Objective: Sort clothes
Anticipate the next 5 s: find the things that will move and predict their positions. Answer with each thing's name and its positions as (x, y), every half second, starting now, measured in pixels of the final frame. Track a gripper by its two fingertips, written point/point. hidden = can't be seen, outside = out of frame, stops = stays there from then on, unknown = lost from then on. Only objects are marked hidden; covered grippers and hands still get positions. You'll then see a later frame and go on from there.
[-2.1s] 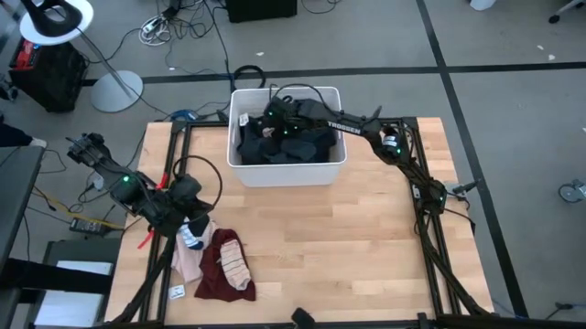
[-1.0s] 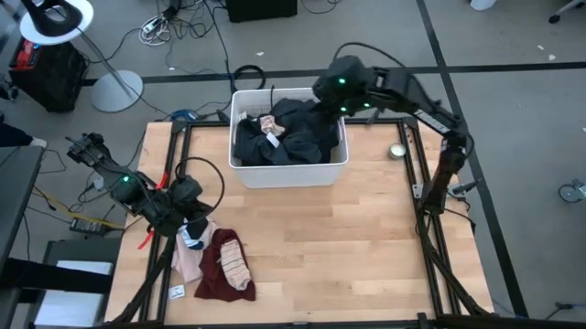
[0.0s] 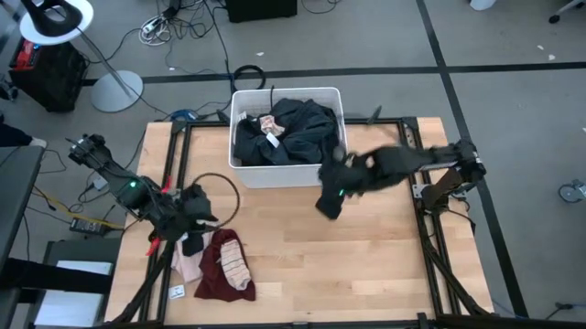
pink striped sock: (235, 265) (235, 265) (235, 265) (235, 265) hidden (241, 254) (245, 222) (252, 169) (256, 121) (263, 111) (270, 123)
robot's left gripper: (218, 221)/(219, 229) (228, 243)/(227, 251) (239, 256)/(238, 264) (245, 271)/(244, 279) (241, 269)/(242, 276) (242, 265)/(242, 266) (240, 226)/(240, 226) (250, 169)/(250, 169) (255, 116)/(255, 117) (252, 92)/(256, 99) (248, 97)/(252, 105)
robot's right gripper: (324, 190)/(329, 181) (325, 233)/(329, 225) (344, 237)/(349, 229) (368, 238)/(373, 232) (368, 237)/(373, 231) (368, 237)/(372, 231) (363, 233)/(367, 227) (362, 235)/(366, 230) (362, 235)/(366, 230) (362, 235)/(366, 230) (345, 230)/(348, 223)

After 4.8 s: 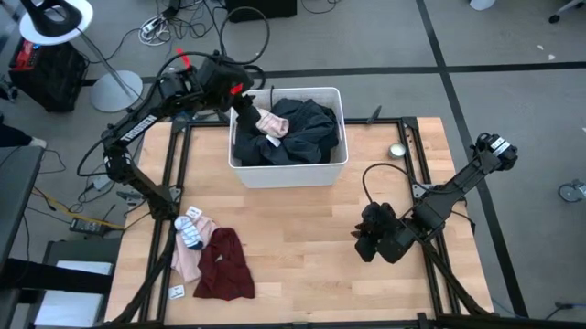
robot's left gripper: (248, 88)/(254, 96) (251, 114)/(254, 122) (243, 129)/(246, 137) (227, 140)/(232, 147) (218, 164)/(224, 171) (218, 171)/(224, 178) (218, 168)/(224, 175) (219, 168)/(225, 175) (227, 186)/(232, 194) (225, 230)/(226, 238) (219, 232)/(220, 240)
robot's right gripper: (353, 234)/(356, 229) (330, 231)/(331, 225) (345, 212)/(344, 206) (350, 180)/(351, 175) (357, 181)/(357, 176) (366, 174)/(368, 169) (364, 174)/(366, 168) (365, 169)/(367, 163) stops

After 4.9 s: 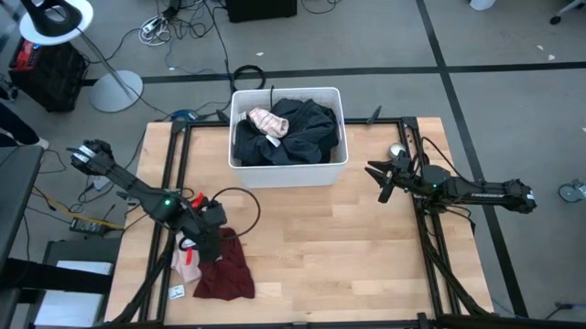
maroon garment: (224, 266) (224, 266) (224, 266) (224, 266) (227, 265) (230, 264) (263, 231) (279, 169) (295, 123) (299, 134) (301, 142)
robot's left gripper: (220, 229)/(221, 237) (209, 231)/(213, 238) (220, 232)/(223, 238) (229, 229)/(231, 237) (226, 237)/(227, 242) (238, 241)/(238, 241) (258, 214)/(258, 215) (266, 145)/(266, 145) (280, 78)/(280, 78) (289, 113)/(289, 113) (300, 134)/(300, 135)

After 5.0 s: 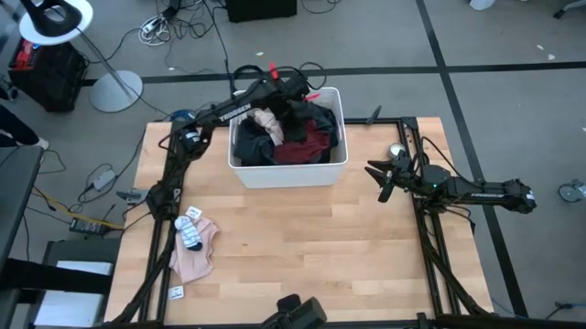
robot's left gripper: (300, 134)/(300, 135) (297, 127)/(298, 130) (284, 109)/(286, 113) (254, 137)/(257, 142) (227, 190)/(230, 193) (215, 220)/(219, 223) (202, 227)/(206, 228) (195, 228)/(203, 231) (187, 237)/(196, 239) (192, 243)/(200, 245) (200, 246)/(200, 246)

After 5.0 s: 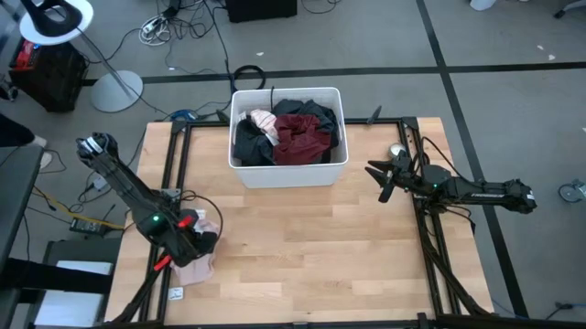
blue and white striped sock: (193, 231) (199, 224) (210, 186) (227, 141) (250, 118) (266, 114) (266, 119) stops
robot's left gripper: (200, 246)/(200, 246) (203, 238)/(203, 238) (213, 205)/(213, 205) (224, 145)/(224, 145) (252, 113)/(252, 113) (266, 119)/(266, 119) (265, 136)/(266, 138) (266, 127)/(269, 133) (261, 113)/(265, 119) (222, 139)/(227, 145) (205, 195)/(211, 199)

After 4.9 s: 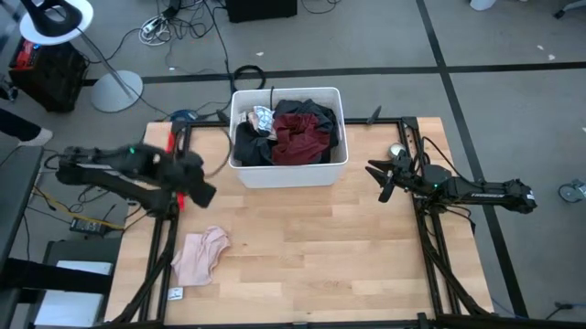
light pink garment: (199, 257) (199, 257) (199, 257) (199, 258) (215, 255) (233, 240) (255, 179) (262, 112) (266, 127) (271, 135) (279, 134)
robot's left gripper: (201, 185)/(207, 189) (212, 226)/(218, 230) (213, 237)/(219, 242) (216, 245)/(221, 249) (233, 253)/(234, 253) (230, 229)/(230, 229) (249, 168)/(249, 168) (246, 80)/(246, 80) (273, 113)/(273, 113) (293, 143)/(293, 143) (302, 140)/(303, 141)

